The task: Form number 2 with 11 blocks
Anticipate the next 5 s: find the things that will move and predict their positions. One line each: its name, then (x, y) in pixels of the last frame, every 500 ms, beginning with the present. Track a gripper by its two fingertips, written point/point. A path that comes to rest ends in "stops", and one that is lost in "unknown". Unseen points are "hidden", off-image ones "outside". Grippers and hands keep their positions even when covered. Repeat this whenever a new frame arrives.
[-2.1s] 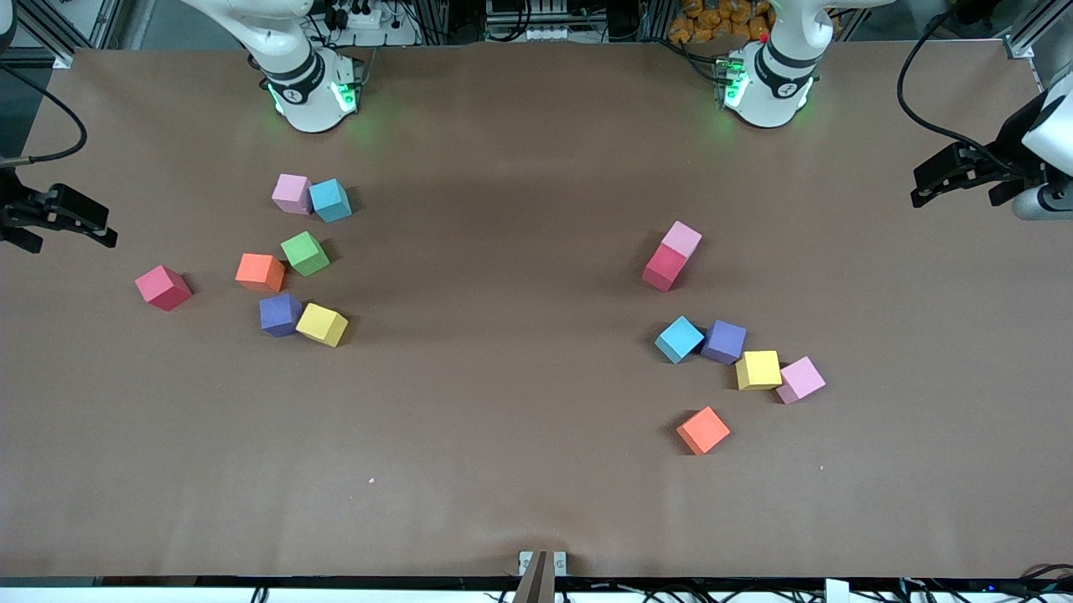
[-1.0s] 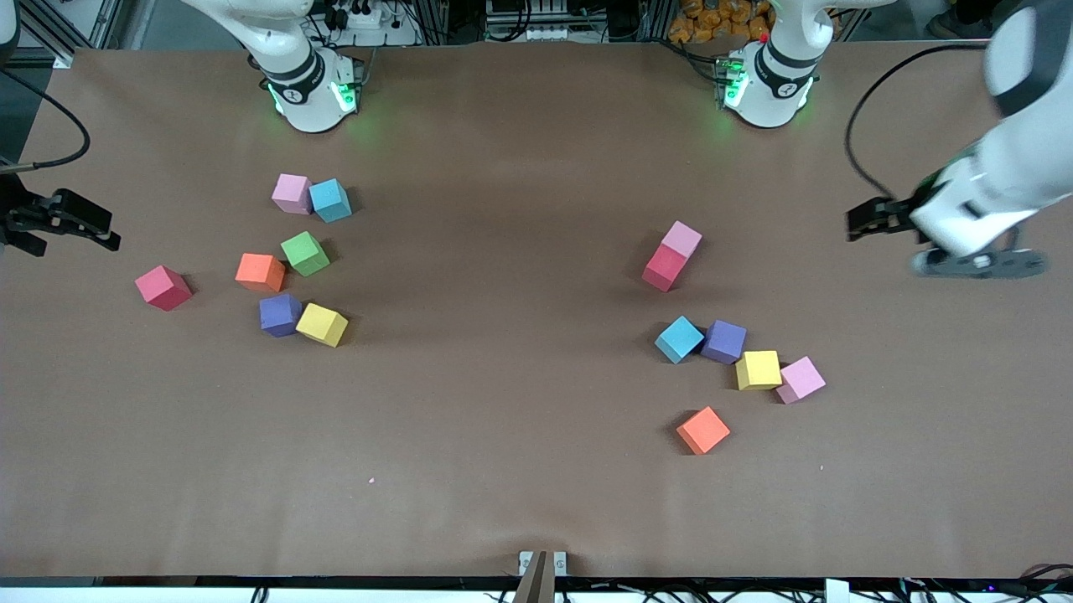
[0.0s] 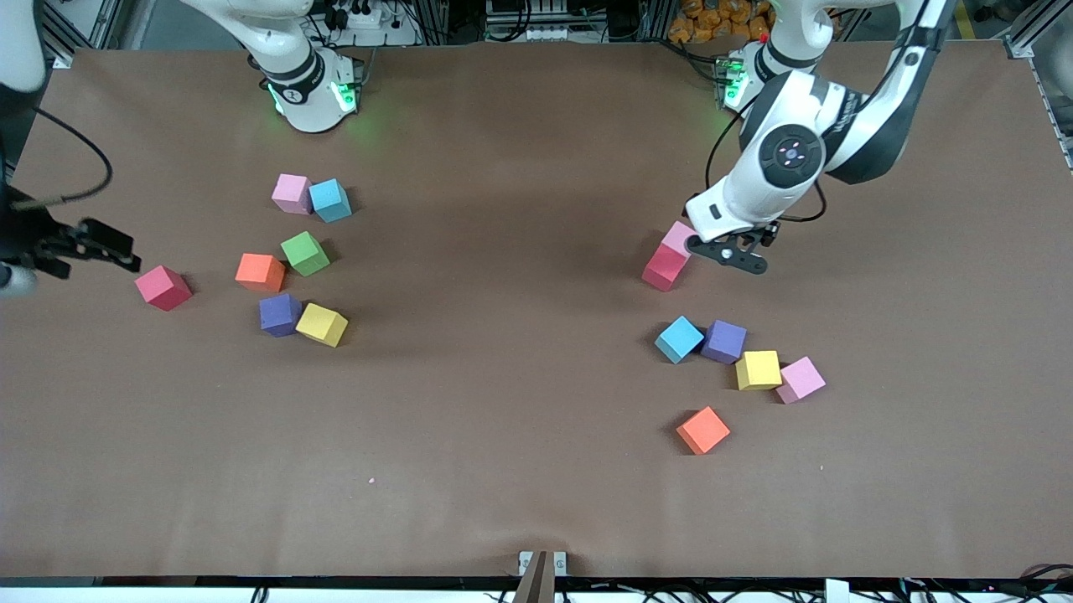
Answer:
pink cube: (681, 243) hidden hidden hidden hidden hidden (660, 236) (615, 219) (571, 218) (559, 215) (551, 211)
robot's left gripper: (697, 224)/(744, 240) (680, 219)/(723, 236) (669, 227)/(709, 244) (660, 230)/(700, 247) (661, 232)/(700, 247) (666, 235)/(691, 244) (645, 216)/(670, 221) (589, 205)/(615, 206) (550, 209)/(575, 207) (538, 208)/(562, 206) (531, 203)/(555, 201)
robot's right gripper: (72, 273)/(137, 267) (152, 308)/(209, 299) (219, 320)/(272, 307) (277, 334)/(322, 309) (300, 338)/(332, 302) (313, 332)/(337, 294) (312, 340)/(334, 301) (311, 343)/(333, 304) (301, 345)/(323, 305) (304, 344)/(325, 304) (310, 348)/(330, 309)

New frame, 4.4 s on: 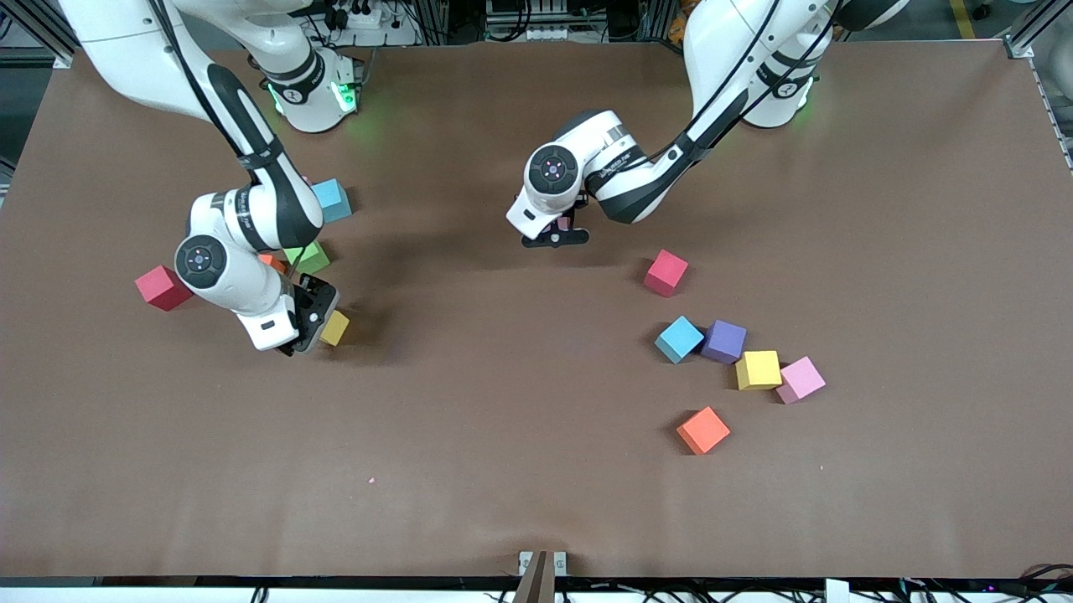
pink cube: (560, 216) (553, 212) (545, 207) stops
yellow cube: (327, 325) (327, 327) (327, 329) (326, 333) (328, 319) (366, 289) (420, 254) (458, 224) (475, 214) (484, 209) (490, 208)
robot's left gripper: (538, 208)/(562, 206) (532, 204)/(556, 203) (528, 196)/(553, 195) (519, 201)/(560, 199) (526, 217)/(570, 211) (603, 268)/(648, 250) (669, 321)/(714, 300) (724, 340)/(774, 336) (717, 328)/(764, 337) (714, 319)/(759, 332) (709, 320)/(753, 333)
robot's right gripper: (303, 344)/(324, 304) (310, 348)/(330, 309) (314, 346)/(330, 314) (316, 348)/(327, 324) (315, 333)/(325, 308) (353, 308)/(359, 282) (419, 266)/(422, 241) (465, 233)/(463, 209) (477, 228)/(476, 205) (485, 223)/(485, 201) (496, 220)/(496, 199)

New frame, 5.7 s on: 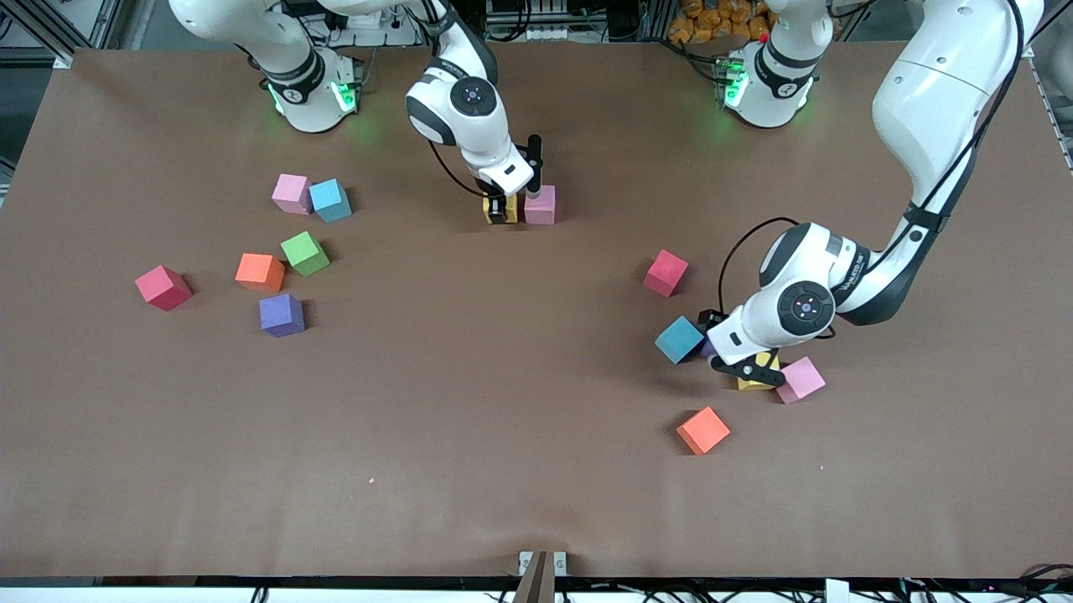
purple cube: (723, 342) (723, 342) (723, 342) (723, 342) (725, 341) (731, 333) (721, 315) (684, 294) (646, 273) (612, 252) (600, 237)
robot's left gripper: (710, 327)/(754, 338) (709, 333)/(753, 344) (708, 334)/(753, 345) (708, 337)/(749, 347) (715, 341)/(742, 347) (724, 331)/(749, 337) (708, 311)/(735, 316) (646, 284)/(674, 285) (615, 267)/(640, 260) (598, 248)/(618, 230) (591, 231)/(602, 210)
robot's right gripper: (501, 220)/(502, 199) (505, 222)/(505, 201) (507, 220)/(508, 200) (511, 222)/(512, 201) (511, 228)/(512, 193) (504, 218)/(505, 181) (438, 244)/(449, 203) (323, 302)/(339, 260) (281, 330)/(288, 288) (268, 336)/(271, 294) (283, 347)/(280, 307)

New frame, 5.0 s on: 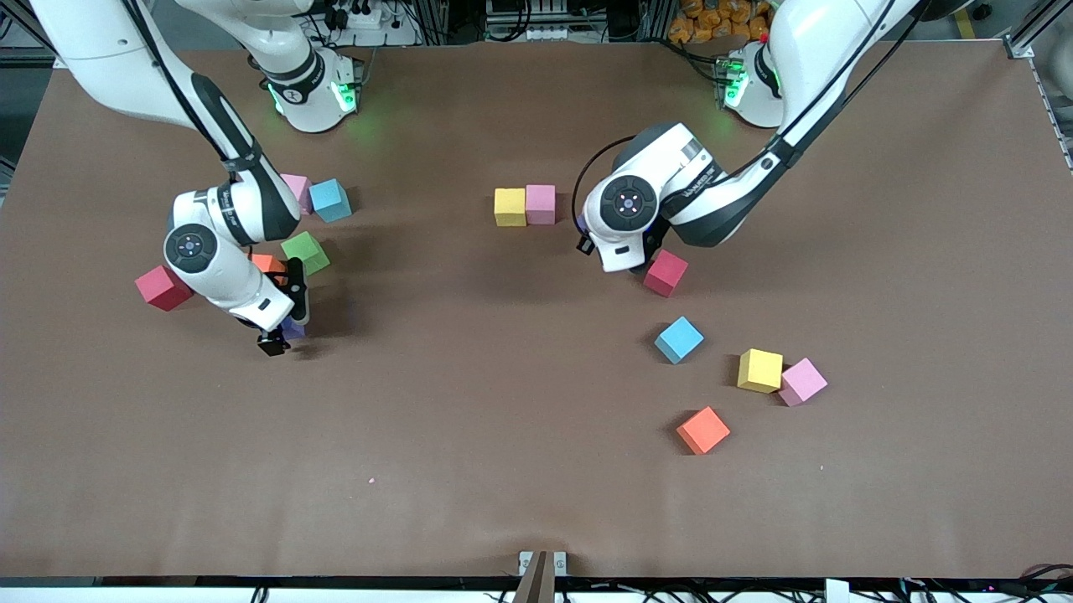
purple cube: (600, 238) (597, 222) (605, 215) (595, 216) (585, 213) (576, 207) stops
purple cube: (283, 320) (286, 327) (299, 324) (307, 326) (316, 326) (325, 325) (330, 323) (332, 322) (333, 322) (335, 322) (345, 322)
robot's left gripper: (591, 231)/(603, 211) (591, 228)/(596, 206) (605, 226)/(607, 205) (595, 225)/(596, 205) (581, 218)/(582, 198) (578, 213)/(579, 193) (574, 207)/(575, 188) (575, 210)/(576, 190) (572, 215)/(573, 196) (571, 214)/(572, 193) (573, 224)/(574, 187)
robot's right gripper: (283, 347)/(280, 307) (283, 343)/(281, 318) (294, 341)/(294, 314) (307, 342)/(306, 315) (316, 343)/(315, 316) (322, 339)/(322, 311) (328, 337)/(329, 309) (328, 336)/(329, 309) (328, 336)/(329, 308) (331, 336)/(333, 308) (342, 336)/(343, 307)

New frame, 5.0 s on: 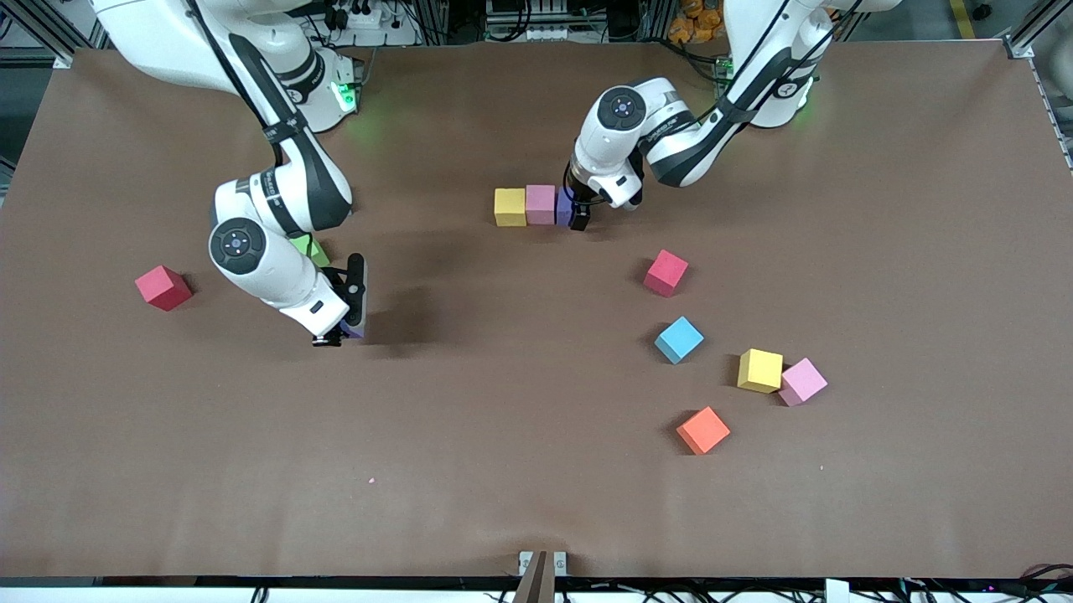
robot's left gripper: (573, 224)/(574, 187) (570, 223)/(570, 185) (570, 232)/(570, 193) (587, 268)/(588, 227) (631, 315)/(643, 273) (679, 368)/(697, 324) (703, 389)/(727, 347) (703, 411)/(733, 373) (692, 430)/(723, 395) (692, 441)/(726, 410) (692, 443)/(728, 416)
robot's right gripper: (342, 335)/(343, 307) (361, 324)/(366, 296) (391, 307)/(403, 281) (426, 281)/(448, 261) (496, 249)/(524, 238) (546, 236)/(574, 235) (551, 241)/(578, 242) stops

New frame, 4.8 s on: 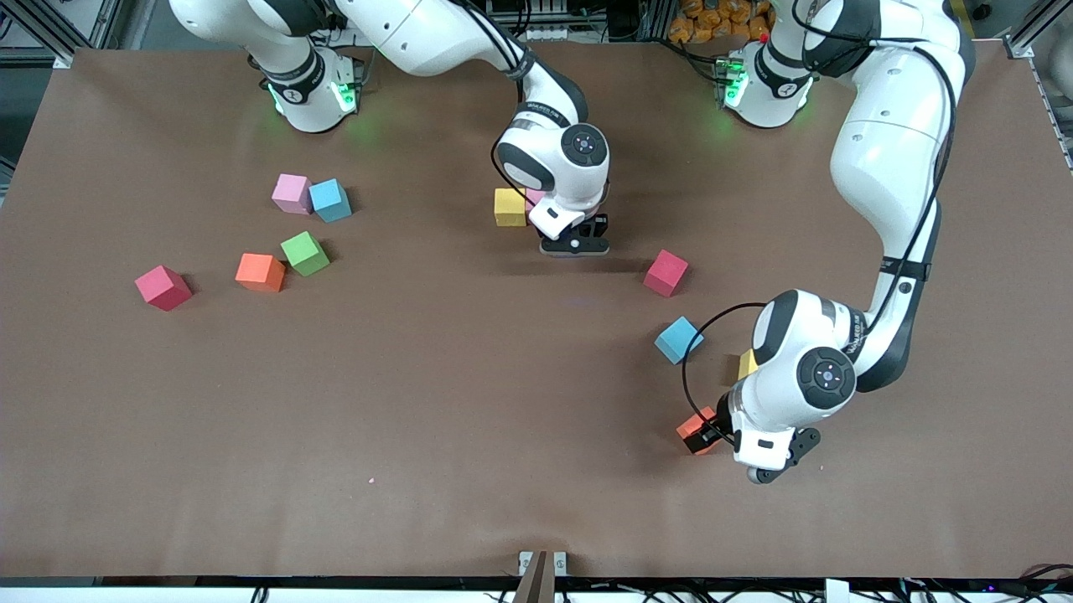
orange cube: (702, 430) (702, 430) (702, 431) (700, 432) (699, 433) (699, 433) (688, 419) (668, 396) (648, 372) (629, 350) (610, 328)
robot's left gripper: (693, 441)/(729, 413) (686, 445)/(722, 419) (690, 447)/(727, 422) (684, 449)/(720, 424) (685, 448)/(719, 426) (687, 448)/(717, 429) (685, 440)/(709, 426) (686, 429)/(711, 417) (643, 389)/(669, 379) (634, 342)/(660, 334) (616, 325)/(642, 320)
robot's right gripper: (555, 241)/(580, 241) (555, 240)/(580, 240) (555, 238)/(581, 239) (555, 238)/(581, 238) (549, 235)/(587, 235) (549, 228)/(590, 228) (528, 209)/(575, 206) (421, 249)/(469, 234) (303, 277)/(349, 253) (235, 292)/(273, 262) (222, 306)/(244, 266)

